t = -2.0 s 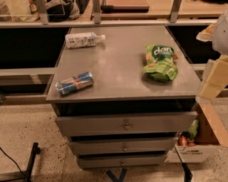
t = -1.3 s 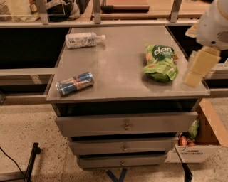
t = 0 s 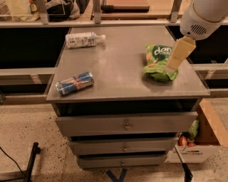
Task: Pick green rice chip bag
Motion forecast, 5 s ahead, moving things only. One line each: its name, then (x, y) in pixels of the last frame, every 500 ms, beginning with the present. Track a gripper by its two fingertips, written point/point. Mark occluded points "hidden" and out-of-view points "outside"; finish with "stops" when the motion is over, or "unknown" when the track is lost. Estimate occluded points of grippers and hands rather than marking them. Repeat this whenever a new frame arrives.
green rice chip bag: (161, 63) (161, 63) (161, 63) (160, 63) (160, 64) (160, 64) (159, 64) (159, 64) (156, 63) (153, 63) (154, 64)
robot gripper: (169, 70)/(183, 27) (161, 64)/(180, 30) (154, 64)/(175, 36) (149, 68)/(171, 43) (146, 73)/(169, 49) (145, 76)/(166, 55) (146, 77)/(161, 61) (147, 77)/(158, 64) (147, 73)/(157, 63) (147, 70)/(155, 62) (147, 70)/(155, 63)

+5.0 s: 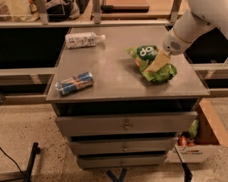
robot gripper: (147, 70)/(155, 63) (148, 70)/(155, 63) (148, 71)/(155, 63) (149, 72)/(157, 63) (150, 73)/(159, 62) (151, 75)/(161, 61) (152, 81)/(165, 58) (152, 82)/(163, 62) (152, 83)/(161, 66) (152, 82)/(160, 67) (152, 80)/(160, 66)

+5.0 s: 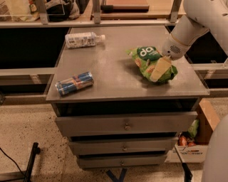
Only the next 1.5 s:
green rice chip bag: (154, 64) (153, 58) (152, 53) (152, 50)
robot gripper: (152, 80)/(160, 66) (152, 75)/(161, 60) (153, 71)/(162, 56) (153, 68)/(163, 53)

